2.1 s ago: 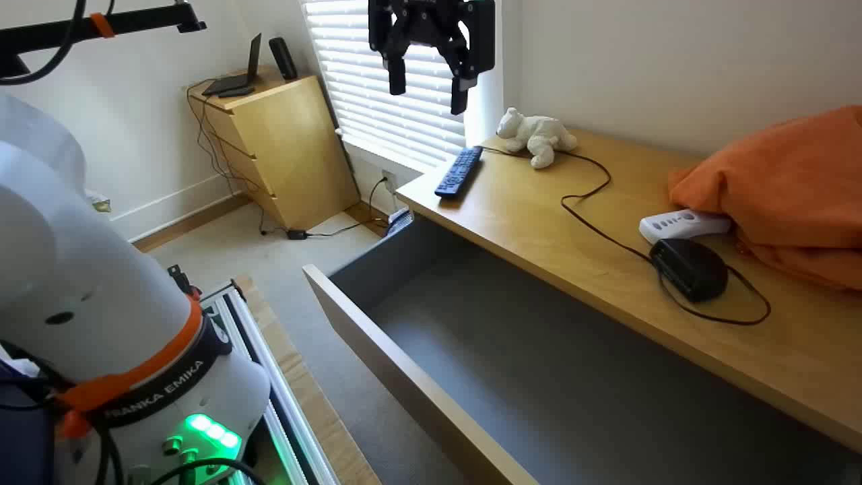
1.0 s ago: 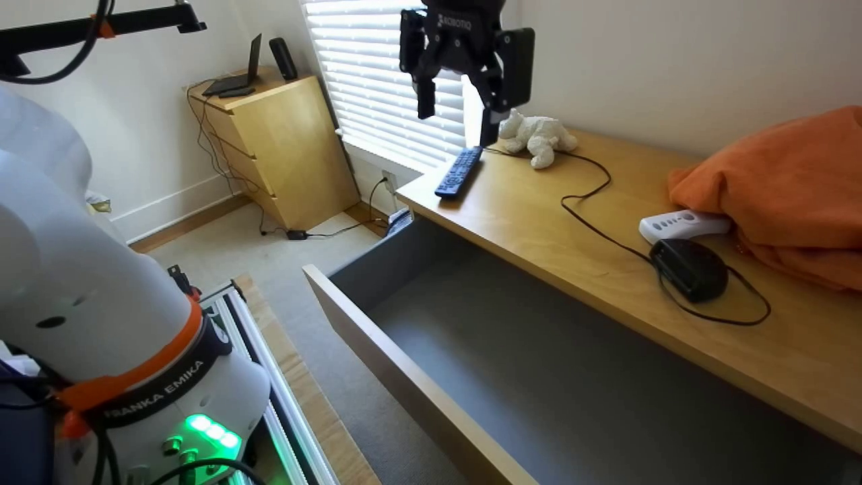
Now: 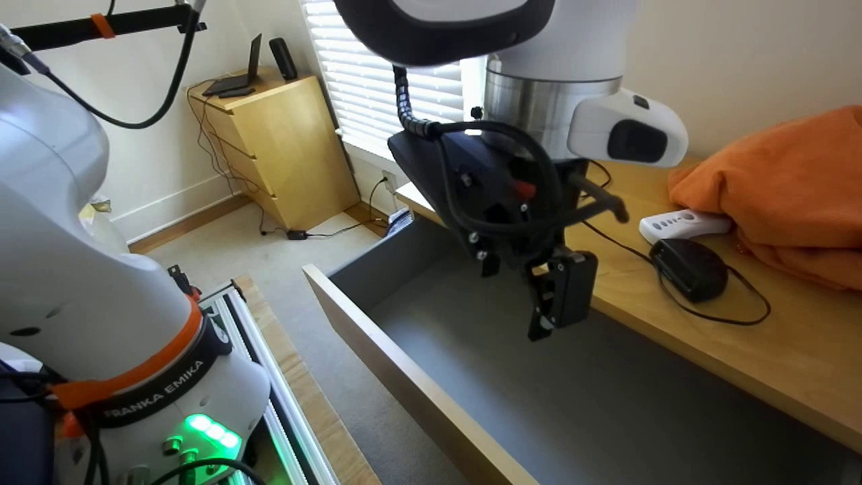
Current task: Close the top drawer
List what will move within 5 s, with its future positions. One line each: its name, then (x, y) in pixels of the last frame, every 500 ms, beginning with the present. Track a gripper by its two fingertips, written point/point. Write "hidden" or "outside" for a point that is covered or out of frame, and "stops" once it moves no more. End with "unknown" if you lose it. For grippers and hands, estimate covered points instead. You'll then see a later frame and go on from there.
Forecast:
wooden drawer with grey interior: (552, 376) (552, 376) (552, 376) (552, 376) (552, 376) (552, 376) (552, 376) (560, 374) (574, 371) (585, 368) (595, 366)
black two-finger gripper: (488, 275)/(535, 338) (478, 341)/(523, 406) (483, 381)/(516, 441) (478, 398)/(510, 455) (468, 436)/(495, 484) (475, 446)/(504, 484) (482, 456)/(514, 484) (488, 440)/(523, 473) (493, 407)/(533, 453) (498, 383)/(541, 429) (504, 361)/(547, 405)

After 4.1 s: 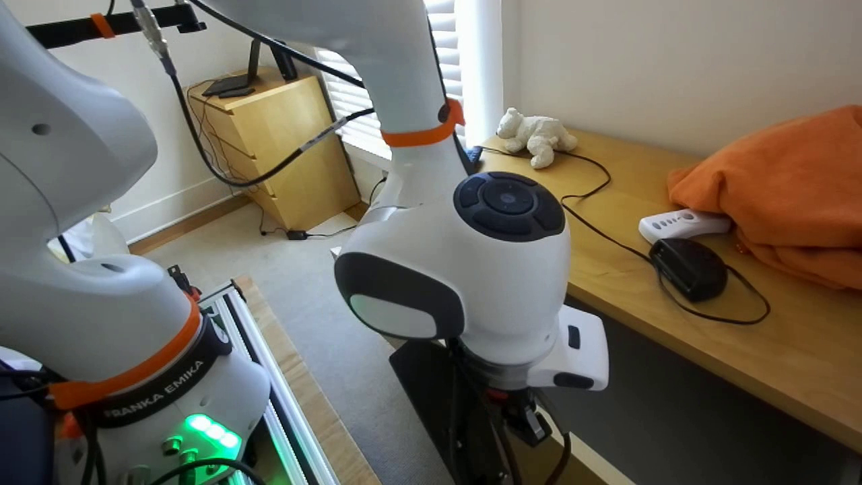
wooden drawer with grey interior: (578, 370) (587, 368) (597, 365) (606, 362) (614, 360) (628, 355) (640, 352) (664, 354) stops
black two-finger gripper: (494, 399)/(536, 447) (500, 377)/(543, 423) (505, 355)/(549, 399) (511, 334)/(555, 375) (518, 324)/(563, 362) (531, 308)/(578, 344) (535, 301)/(582, 335) (551, 303)/(598, 338) (539, 298)/(586, 334) (521, 299)/(568, 335) (510, 295)/(555, 331)

